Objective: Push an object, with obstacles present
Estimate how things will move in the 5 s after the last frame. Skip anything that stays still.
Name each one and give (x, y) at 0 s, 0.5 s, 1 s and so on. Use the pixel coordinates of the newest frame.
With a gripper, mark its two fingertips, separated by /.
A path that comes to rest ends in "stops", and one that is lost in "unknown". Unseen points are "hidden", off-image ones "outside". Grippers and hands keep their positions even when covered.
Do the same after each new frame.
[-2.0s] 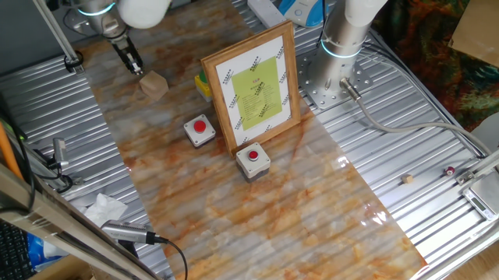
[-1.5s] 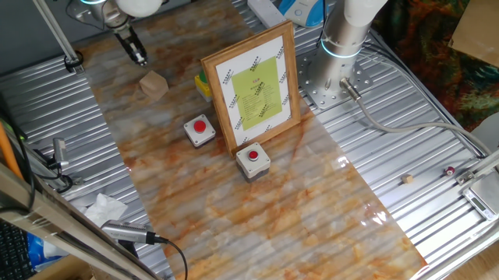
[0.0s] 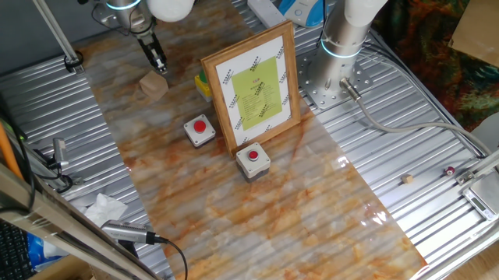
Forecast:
wooden cube: (154, 85) (154, 85) (154, 85) (153, 85) (150, 88) (147, 91) (143, 94) (139, 96) (136, 98) stops
gripper: (163, 73)/(163, 73) (164, 74)/(164, 74) (164, 76)/(164, 76) (161, 78)/(161, 78) (158, 82)/(158, 82) (155, 86)/(155, 86) (152, 90)/(152, 90) (148, 93)/(148, 93) (146, 96)/(146, 96) (146, 95)/(146, 95) (139, 84)/(139, 84)

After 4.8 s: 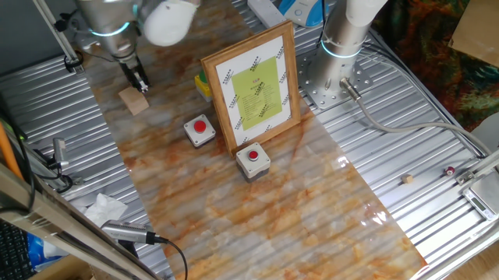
wooden cube: (133, 100) (133, 100) (133, 100) (133, 100) (133, 100) (133, 100) (136, 101) (138, 104) (140, 107) (142, 109) (142, 110)
gripper: (142, 91)/(142, 91) (140, 80)/(140, 80) (135, 76)/(135, 76) (130, 79)/(130, 79) (127, 84)/(127, 84) (130, 87)/(130, 87) (134, 91)/(134, 91) (137, 95)/(137, 95) (141, 98)/(141, 98) (143, 100)/(143, 100) (146, 102)/(146, 102)

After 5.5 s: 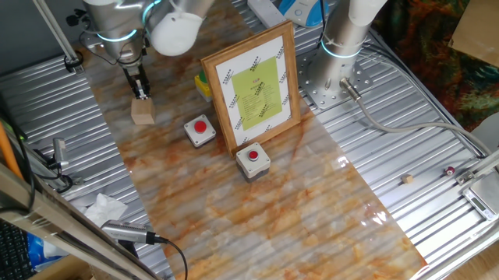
gripper: (144, 100)/(144, 100) (142, 97)/(142, 97) (142, 98)/(142, 98) (142, 98)/(142, 98) (143, 98)/(143, 98) (141, 99)/(141, 99) (137, 103)/(137, 103) (137, 108)/(137, 108) stops

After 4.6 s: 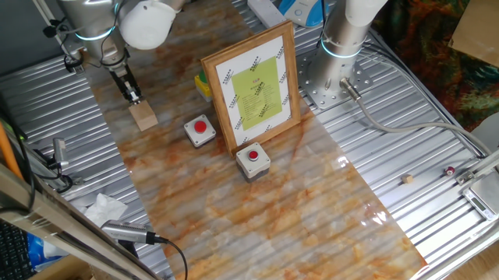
wooden cube: (143, 115) (144, 119) (146, 124) (148, 128) (150, 135) stops
gripper: (139, 106)/(139, 106) (140, 109)/(140, 109) (140, 115)/(140, 115) (141, 122)/(141, 122) (141, 130)/(141, 130) (141, 134)/(141, 134) (142, 135)/(142, 135) (140, 132)/(140, 132) stops

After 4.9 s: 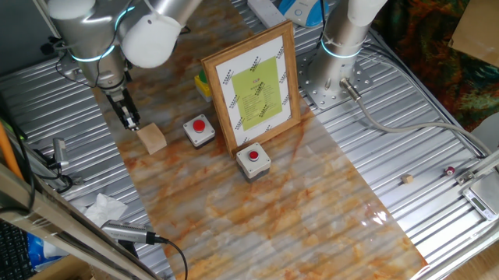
wooden cube: (151, 138) (151, 138) (152, 138) (154, 140) (156, 142) (158, 144) stops
gripper: (138, 133)/(138, 133) (138, 134)/(138, 134) (139, 134)/(139, 134) (140, 136)/(140, 136) (143, 140)/(143, 140) (145, 142)/(145, 142) (147, 142)/(147, 142) (148, 144)/(148, 144) (148, 144)/(148, 144) (147, 142)/(147, 142) (139, 134)/(139, 134)

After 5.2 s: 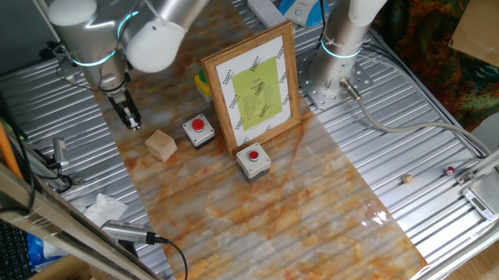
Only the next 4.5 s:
wooden cube: (161, 145) (161, 145) (161, 145) (161, 145) (161, 145) (161, 145) (161, 145) (160, 146) (158, 150) (155, 156)
gripper: (137, 131)/(137, 131) (142, 127)/(142, 127) (156, 125)/(156, 125) (164, 123)/(164, 123) (169, 128)/(169, 128) (170, 129)/(170, 129) (171, 130)/(171, 130) (167, 136)/(167, 136) (165, 141)/(165, 141) (161, 149)/(161, 149)

